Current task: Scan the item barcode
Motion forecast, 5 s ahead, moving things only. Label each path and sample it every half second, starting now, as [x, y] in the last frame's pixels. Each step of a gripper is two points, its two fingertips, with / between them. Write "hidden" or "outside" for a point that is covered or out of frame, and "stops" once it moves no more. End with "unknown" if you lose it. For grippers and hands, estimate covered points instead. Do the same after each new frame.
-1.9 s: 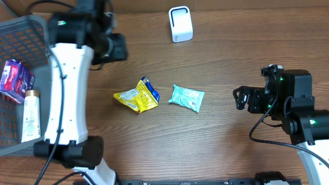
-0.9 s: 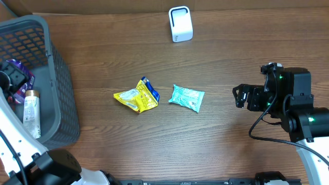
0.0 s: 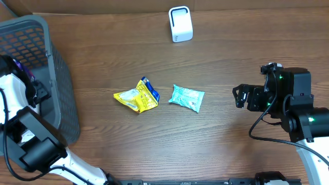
white tube with gold cap: [31, 117] [31, 117] [31, 117] [30, 117] [30, 109] [32, 73] [37, 44] [98, 58] [159, 72] [163, 90] [164, 97]
robot's left gripper: [29, 107]/[45, 99] [19, 112]/[36, 104] [21, 111]/[36, 105] [31, 113]/[31, 113] [36, 109]/[37, 109] [25, 66]/[25, 66] [26, 26]/[26, 26] [108, 30]/[109, 30] [160, 66]/[160, 66] [164, 87]/[165, 87] [150, 86]/[174, 82]

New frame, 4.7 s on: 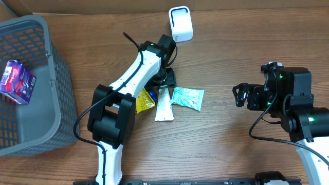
purple package: [18, 82] [18, 82] [18, 82] [18, 82] [17, 81] [17, 81] [17, 81] [17, 80] [17, 76] [17, 73] [17, 45]
robot's left gripper: [153, 90]/[171, 87] [145, 63]/[170, 58] [18, 53]/[51, 37] outside/[22, 61] [3, 73]/[30, 62] [3, 79]/[30, 67] outside/[25, 73] outside/[22, 70] [15, 88]/[27, 83] [19, 80]/[26, 78] outside

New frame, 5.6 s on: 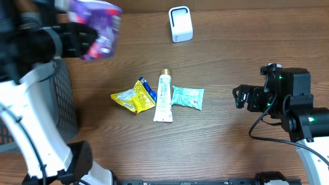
white tube with gold cap: [163, 97] [163, 97] [164, 97] [172, 100] [179, 103] stops
purple package: [95, 29] [141, 76] [147, 84] [158, 88] [163, 91] [158, 90] [155, 90] [151, 90] stops
teal packet: [187, 98] [188, 97] [188, 97] [196, 99] [205, 102] stops
robot's left gripper: [92, 36]/[99, 36] [135, 79]/[141, 78] [144, 85]/[149, 85] [155, 91]/[160, 90] [158, 92]/[163, 91] [152, 95]/[167, 91] [134, 88]/[149, 82] [123, 57]/[142, 53] [109, 46]/[135, 40] [108, 48]/[133, 41] [109, 50]/[134, 44]
robot's right gripper: [234, 91]/[260, 93] [234, 91]/[260, 93] [234, 92]/[260, 93] [234, 92]/[260, 93] [232, 92]/[258, 94] [232, 92]/[257, 94] [226, 90]/[251, 91] [219, 87]/[241, 89] [184, 90]/[198, 94] [169, 94]/[181, 100] [162, 94]/[176, 100]

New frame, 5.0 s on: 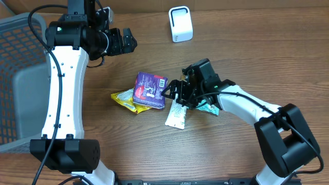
purple package: [151, 90] [151, 90] [151, 91] [158, 94] [158, 94] [157, 94] [157, 95] [156, 94] [158, 96] [161, 99] [161, 99]
robot's left gripper: [109, 50]/[134, 44] [96, 49]/[123, 46] stops
robot's right gripper: [162, 94]/[176, 100] [154, 96]/[168, 101] [155, 99]/[163, 103] [165, 103]/[171, 105] [165, 93]/[178, 93] [165, 97]/[177, 103] [163, 100]/[173, 107] [163, 101]/[167, 104] [169, 102]/[173, 103] [167, 90]/[175, 89] [169, 97]/[180, 98]

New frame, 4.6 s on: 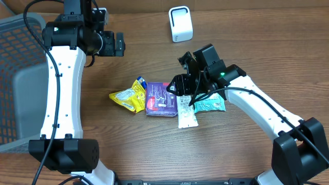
purple package: [161, 99] [161, 99] [161, 99] [156, 100] [157, 102] [161, 102] [162, 103] [159, 107] stops
robot's right gripper: [168, 90]/[177, 89] [170, 98]/[181, 100] [169, 99]/[179, 102] [159, 103]/[170, 107] [162, 104]/[164, 105] [170, 105]/[172, 105] [174, 99]/[174, 99] [166, 108]/[171, 98] [161, 93]/[174, 86] [177, 94]/[192, 96] [168, 106]/[187, 117]

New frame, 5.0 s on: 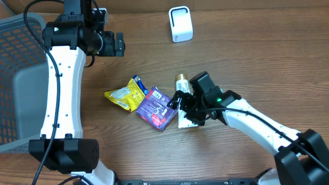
purple package: [157, 108] [157, 108] [154, 108] [156, 108] [167, 100] [169, 77] [187, 23] [198, 9] [200, 7] [190, 8] [196, 6]
robot's right gripper: [168, 106]/[187, 117] [161, 108]/[178, 119] [154, 108]/[167, 116] [154, 110]/[160, 113] [173, 99]/[178, 100] [178, 76]/[182, 75] [202, 27]/[206, 25] [209, 4]/[212, 3] [200, 11]/[201, 9] [192, 11]/[192, 10] [201, 7]/[201, 6]

